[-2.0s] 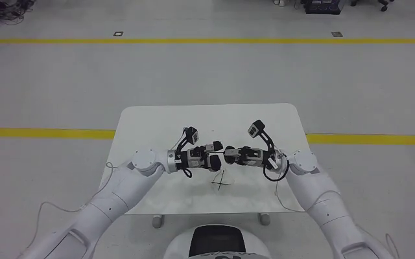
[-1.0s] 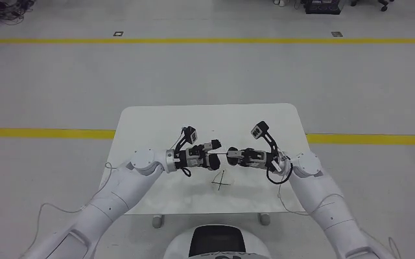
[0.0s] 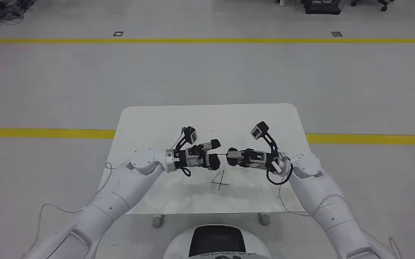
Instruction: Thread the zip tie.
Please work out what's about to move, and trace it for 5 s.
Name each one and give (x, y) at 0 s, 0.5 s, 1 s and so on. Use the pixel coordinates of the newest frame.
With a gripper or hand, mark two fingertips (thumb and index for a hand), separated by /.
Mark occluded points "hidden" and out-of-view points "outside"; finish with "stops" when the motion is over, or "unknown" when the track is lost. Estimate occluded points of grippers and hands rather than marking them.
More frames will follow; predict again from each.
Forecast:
robot's left gripper: (218, 162)/(217, 142) (219, 163)/(218, 143) (219, 163)/(218, 142) (219, 163)/(217, 142) (219, 162)/(217, 141) (218, 161)/(217, 140) (218, 162)/(217, 141) (222, 157)/(221, 146) (222, 154)/(222, 149) (222, 153)/(222, 150) (223, 153)/(223, 152)

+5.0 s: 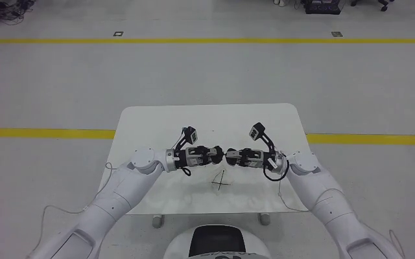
black zip tie: (215, 154) (215, 153) (215, 154) (215, 154) (212, 154) (208, 151) (204, 159) (201, 157) stops
robot's left gripper: (223, 153)/(223, 152) (223, 154)/(223, 150) (223, 153)/(223, 152) (223, 154)/(223, 153) (220, 153)/(220, 153) (217, 149)/(217, 149) (213, 157)/(213, 157) (210, 154)/(210, 154) stops
robot's right gripper: (225, 154)/(225, 155) (224, 155)/(224, 155) (224, 154)/(224, 154) (224, 155)/(224, 155) (237, 144)/(230, 157) (241, 142)/(231, 158) stops

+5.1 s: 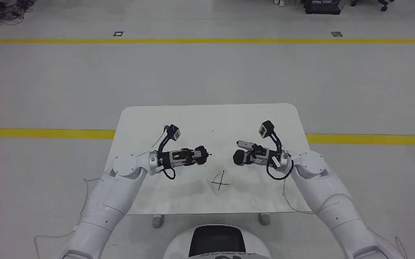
black zip tie: (199, 155) (199, 154) (186, 149) (176, 144) (173, 143) stops
robot's left gripper: (207, 153)/(207, 153) (207, 153)/(207, 153) (194, 146)/(194, 146) (180, 140)/(180, 139) stops
robot's right gripper: (238, 141)/(233, 157) (225, 146)/(239, 159) (226, 146)/(239, 159) (220, 147)/(241, 160) (219, 149)/(244, 158) (212, 154)/(240, 156) (208, 161)/(239, 159) (204, 163)/(235, 160) (199, 166)/(231, 165) (201, 170)/(233, 168) (203, 170)/(234, 172)

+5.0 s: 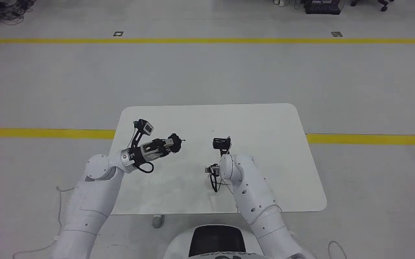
robot's right gripper: (203, 170)/(234, 172) (199, 174)/(231, 175) (200, 175)/(231, 178) (200, 176)/(231, 178) (207, 177)/(224, 179) (214, 179)/(224, 180) stops

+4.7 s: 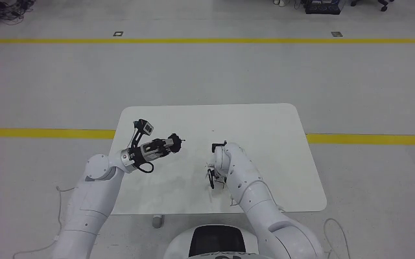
black zip tie: (225, 179) (224, 178) (224, 178) (222, 178) (222, 177) (223, 175) (225, 168) (225, 164) (224, 161) (216, 161) (213, 161)
robot's right gripper: (215, 178)/(225, 178) (215, 178)/(226, 178) (221, 178)/(221, 178) (220, 177)/(220, 177) (222, 176)/(222, 176) (223, 172)/(223, 172) (224, 166)/(224, 166) (229, 163)/(229, 163) (222, 159)/(223, 159) (214, 160)/(214, 160) (210, 159)/(210, 159)

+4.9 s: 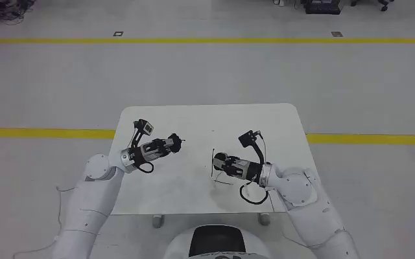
black zip tie: (172, 142) (174, 143) (176, 144) (178, 146) (182, 151) (184, 152) (182, 154) (181, 155) (180, 157) stops
black zip tie: (213, 163) (213, 154) (214, 146) (214, 139) (209, 136) (209, 134) (204, 136) (199, 137) (194, 139) stops
robot's left gripper: (180, 140)/(180, 139) (180, 140)/(180, 139) (180, 140)/(180, 139) (186, 144)/(186, 144) (190, 149)/(190, 149) (190, 149)/(190, 149) (185, 151)/(185, 151) stops
robot's right gripper: (211, 161)/(212, 161) (215, 148)/(215, 148) (214, 140)/(214, 140) (213, 137)/(213, 136) (208, 133)/(208, 133) (208, 133)/(208, 132) (200, 133)/(200, 133) (198, 135)/(198, 135) (193, 137)/(194, 137) stops

